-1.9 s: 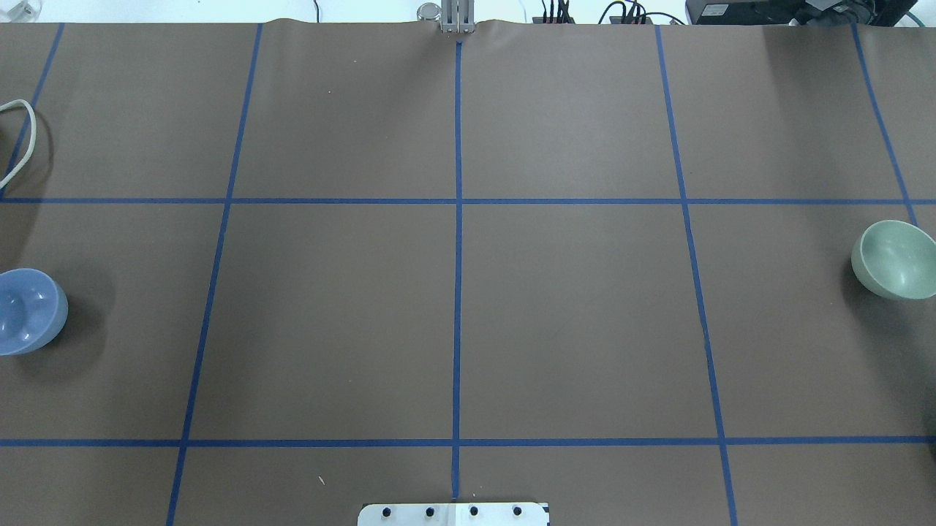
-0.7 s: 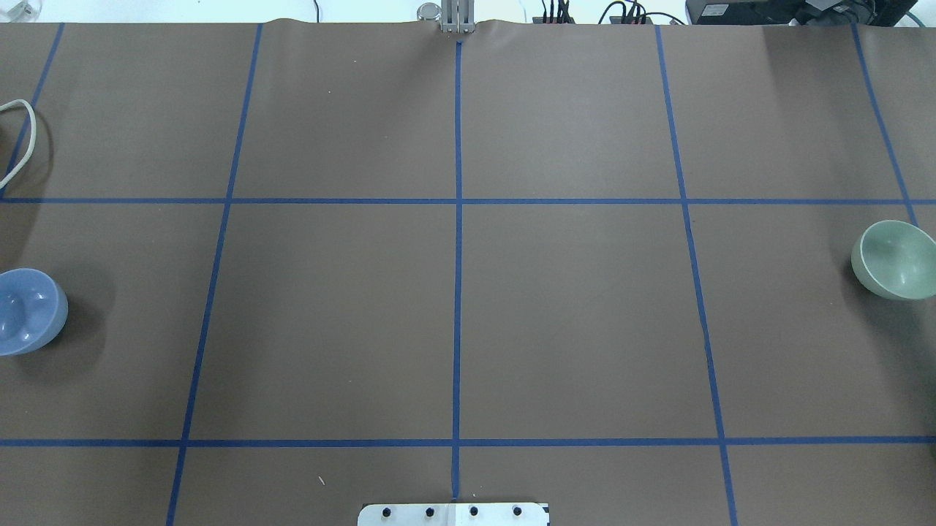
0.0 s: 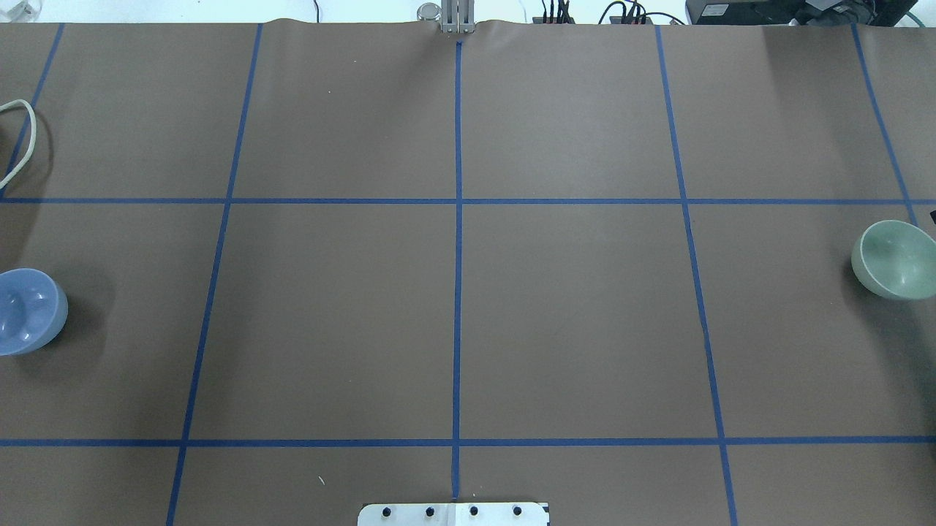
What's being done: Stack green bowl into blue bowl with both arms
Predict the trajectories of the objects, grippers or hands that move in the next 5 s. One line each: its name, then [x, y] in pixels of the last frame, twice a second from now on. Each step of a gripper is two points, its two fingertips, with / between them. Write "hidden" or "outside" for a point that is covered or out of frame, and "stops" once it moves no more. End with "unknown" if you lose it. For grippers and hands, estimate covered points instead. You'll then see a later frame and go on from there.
blue bowl: [22, 311] [22, 311] [22, 311] [22, 311] [22, 311] [22, 311] [22, 311] [22, 311] [25, 308] [37, 298] [87, 264]
green bowl: [897, 260] [897, 260] [897, 260] [897, 260] [897, 260] [897, 260] [897, 260] [897, 260] [894, 252] [884, 236] [846, 196]
robot's left gripper: outside outside outside outside outside outside/[13, 290] outside/[10, 294] outside/[12, 299] outside/[4, 298] outside [36, 281]/[39, 281]
robot's right gripper: [935, 218]/outside [934, 231]/outside [929, 236]/outside [924, 238]/outside [915, 236]/outside [906, 235]/outside [903, 239]/outside [903, 241]/outside [911, 241]/[927, 237] [915, 238]/[918, 237] [887, 207]/[890, 207]

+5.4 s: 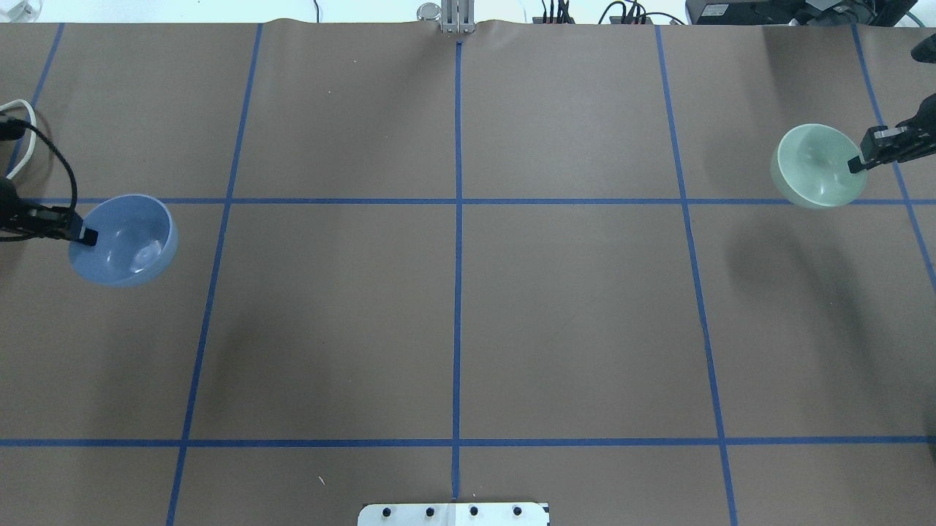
blue bowl: [124, 240] [250, 232] [413, 243] [437, 248] [455, 257] [463, 267] stops
green bowl: [819, 167] [759, 141] [681, 133] [651, 136] [632, 137] [630, 138] [629, 139] [593, 159] [555, 180] [504, 227] [471, 257]
robot's left gripper: [93, 239]/[96, 239] [266, 237]/[268, 236] [367, 249]/[370, 249] [401, 247]/[404, 247] [414, 262]/[417, 261] [421, 272]/[424, 272] [421, 273]/[431, 272] [387, 256]/[439, 250] [262, 186]/[319, 186] [80, 130]/[138, 139] outside/[1, 144]
robot's right gripper: [849, 167]/[851, 167] [779, 137]/[781, 138] [713, 145]/[715, 146] [676, 150]/[679, 151] [666, 150]/[669, 151] [665, 150]/[667, 150] [664, 150]/[666, 151] [651, 155]/[654, 156] [594, 192]/[597, 193] [541, 240]/[544, 240] [508, 270]/[511, 271]

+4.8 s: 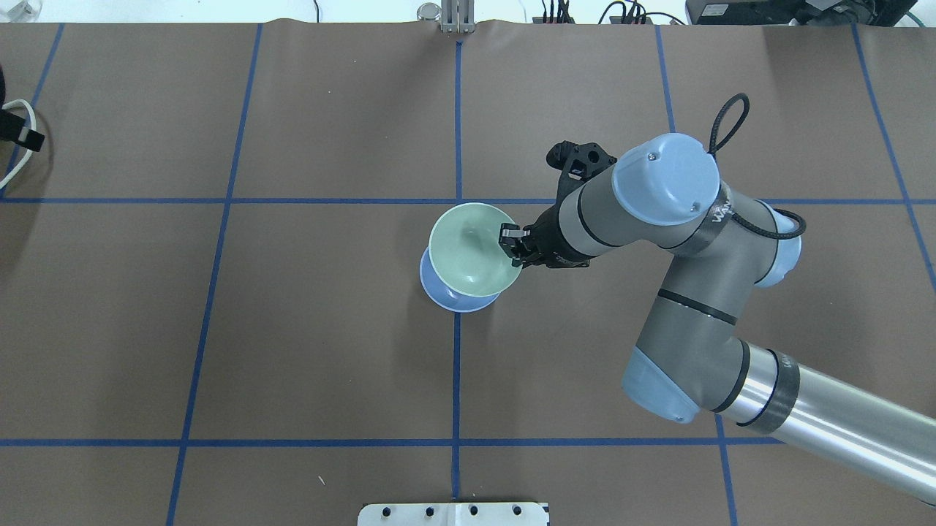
green bowl: [475, 250] [465, 267] [464, 266] [465, 255] [465, 250] [463, 252] [462, 256] [461, 259] [461, 262] stops
robot's left gripper: outside/[38, 143] outside outside outside outside outside outside outside outside outside outside
robot's right gripper: [516, 260]/[519, 261] [504, 280]/[507, 280] [504, 273]/[507, 274] [505, 259]/[507, 259] [504, 257]/[506, 258] [502, 259]/[505, 259] [500, 263]/[503, 264] [500, 266]/[503, 267] [498, 266]/[502, 267] [482, 261]/[513, 266] [491, 220]/[543, 231]

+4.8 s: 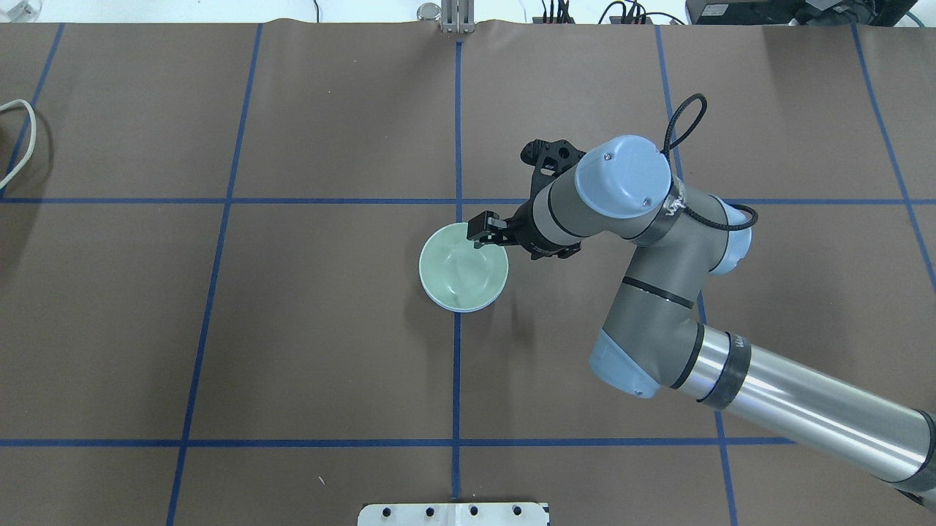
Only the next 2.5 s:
robot's right gripper: [480, 242]/[530, 252] [539, 171]/[592, 181] [662, 106]/[714, 106] [809, 65]/[860, 58] [908, 68]/outside outside

